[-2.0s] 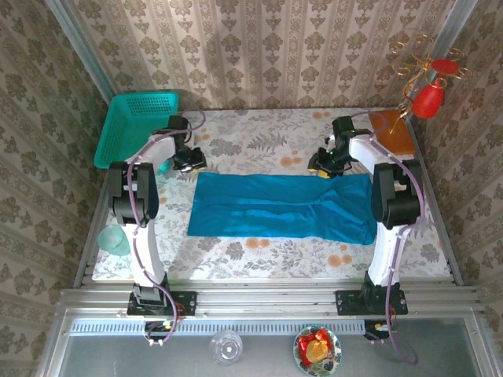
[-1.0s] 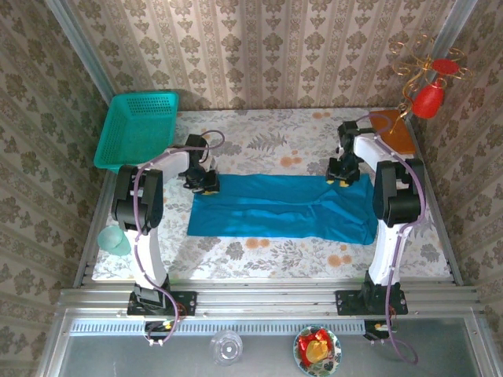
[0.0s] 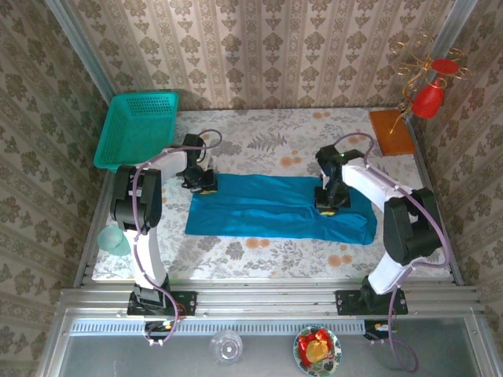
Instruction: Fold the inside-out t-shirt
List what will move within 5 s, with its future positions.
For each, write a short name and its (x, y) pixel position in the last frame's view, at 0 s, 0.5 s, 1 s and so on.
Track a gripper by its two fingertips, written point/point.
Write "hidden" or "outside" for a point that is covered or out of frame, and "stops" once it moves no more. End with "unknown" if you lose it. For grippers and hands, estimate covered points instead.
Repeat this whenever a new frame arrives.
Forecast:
robot's left gripper: (210, 192)/(215, 191) (210, 188)/(214, 188) (208, 201)/(212, 200) (206, 201)/(211, 200) (206, 199)/(210, 198) (204, 198)/(208, 197) (211, 192)/(214, 191) (208, 197)/(211, 196) (216, 198)/(218, 198) (206, 204)/(209, 203) (204, 203)/(207, 202)
robot's right gripper: (325, 213)/(325, 213) (332, 208)/(341, 210) (344, 223)/(354, 230) (348, 196)/(359, 204) (349, 181)/(360, 193) (356, 172)/(366, 186) (306, 194)/(319, 204) (304, 211)/(317, 220) (338, 194)/(352, 203) (356, 199)/(371, 207) (349, 203)/(364, 207)

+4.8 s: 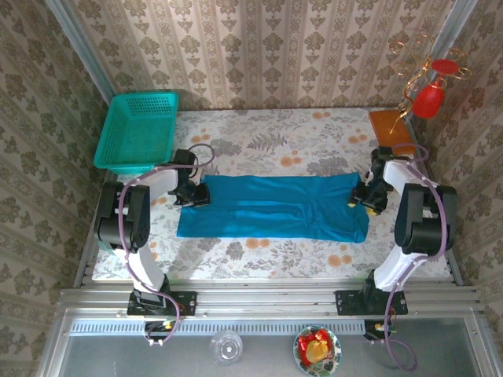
blue t-shirt: (274, 207) (274, 207) (278, 207) (290, 208) (296, 208) (296, 208) (286, 207) (272, 207) (267, 207) stops
robot's left gripper: (204, 203)/(207, 203) (205, 203)/(208, 203) (205, 204)/(209, 203) (204, 200)/(208, 200) (204, 200)/(206, 200) (219, 206)/(220, 206) (221, 206)/(221, 206) (221, 206)/(221, 206) (221, 206)/(222, 206) (223, 206)/(223, 206) (226, 204)/(228, 203)
robot's right gripper: (352, 206)/(367, 211) (350, 205)/(365, 207) (352, 206)/(360, 207) (357, 207)/(357, 207) (396, 200)/(396, 200) (351, 195)/(351, 195) (301, 196)/(301, 196) (266, 193)/(266, 193) (254, 190)/(254, 190) (237, 190)/(242, 192) (244, 188)/(253, 189)

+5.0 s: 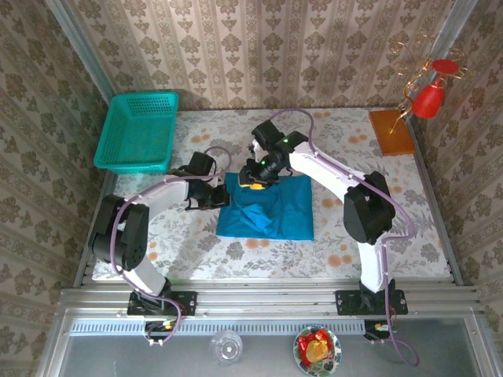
robot's left gripper: (227, 204)/(228, 204) (229, 204)/(232, 203) (245, 218)/(251, 217) (252, 212)/(257, 210) (235, 209)/(240, 207) (231, 213)/(233, 212) (220, 217)/(222, 216) (222, 187)/(231, 187) (223, 181)/(237, 183) (200, 175)/(213, 175) (217, 179)/(230, 180)
robot's right gripper: (242, 186)/(251, 187) (256, 212)/(262, 211) (273, 212)/(274, 212) (270, 213)/(272, 213) (247, 222)/(253, 222) (262, 197)/(270, 199) (270, 200)/(278, 203) (270, 201)/(277, 204) (268, 203)/(277, 206) stops

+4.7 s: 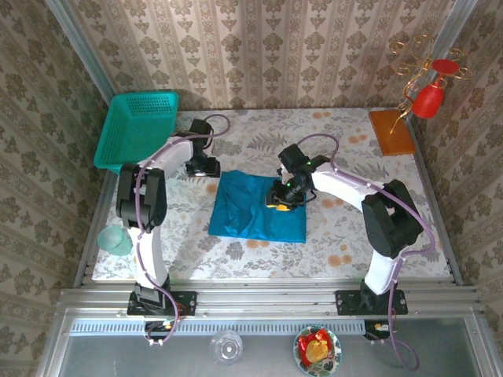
robot's left gripper: (202, 175)/(215, 176) (229, 201)/(243, 204) (220, 224)/(231, 226) (209, 231)/(218, 231) (219, 193)/(228, 190) (229, 183)/(236, 179) (228, 175)/(228, 174) (226, 175)/(228, 173) (226, 179)/(231, 179) (230, 210)/(237, 214) (227, 215)/(232, 219)
robot's right gripper: (269, 206)/(277, 208) (269, 207)/(277, 209) (271, 212)/(279, 214) (277, 214)/(285, 215) (275, 210)/(282, 211) (276, 210)/(282, 211) (280, 218)/(286, 219) (281, 219)/(287, 220) (275, 208)/(281, 209) (268, 215)/(274, 216) (268, 220)/(274, 221)

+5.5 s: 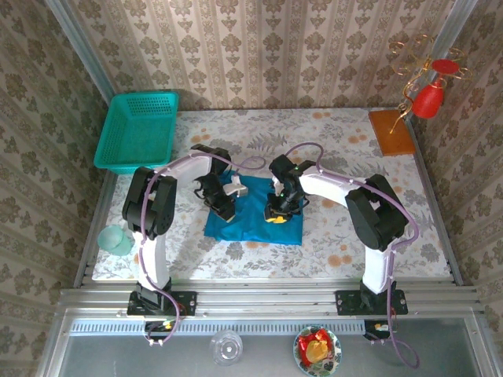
robot's left gripper: (227, 220)/(229, 221) (225, 219)/(225, 219) (216, 216)/(216, 216) (209, 201)/(217, 204) (211, 234)/(220, 231) (216, 234)/(222, 231) (215, 236)/(221, 234) (214, 240)/(221, 238) (217, 240)/(221, 239) (216, 222)/(216, 222) (212, 234)/(213, 234)
robot's right gripper: (269, 220)/(275, 221) (270, 221)/(276, 222) (272, 222)/(277, 223) (279, 205)/(284, 206) (282, 203)/(288, 204) (289, 223)/(296, 224) (293, 237)/(300, 238) stops

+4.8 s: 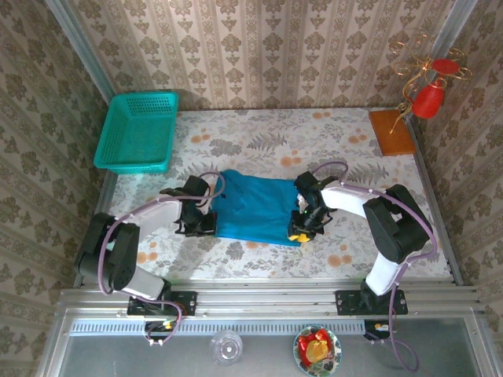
blue t-shirt: (255, 209) (255, 209) (256, 209) (258, 209) (254, 214) (254, 221) stops
robot's left gripper: (212, 233)/(212, 233) (205, 232)/(211, 232) (224, 225)/(226, 225) (226, 220)/(227, 220) (227, 192)/(228, 192) (235, 187)/(238, 187) (220, 200)/(224, 200) (218, 207)/(221, 207) stops
robot's right gripper: (292, 239)/(298, 241) (290, 228)/(297, 230) (289, 193)/(295, 195) (294, 200)/(300, 202) (277, 244)/(283, 245) (274, 223)/(281, 226) (289, 189)/(298, 192) (286, 191)/(287, 192) (286, 188)/(288, 189) (288, 183)/(296, 185) (287, 182)/(295, 184)

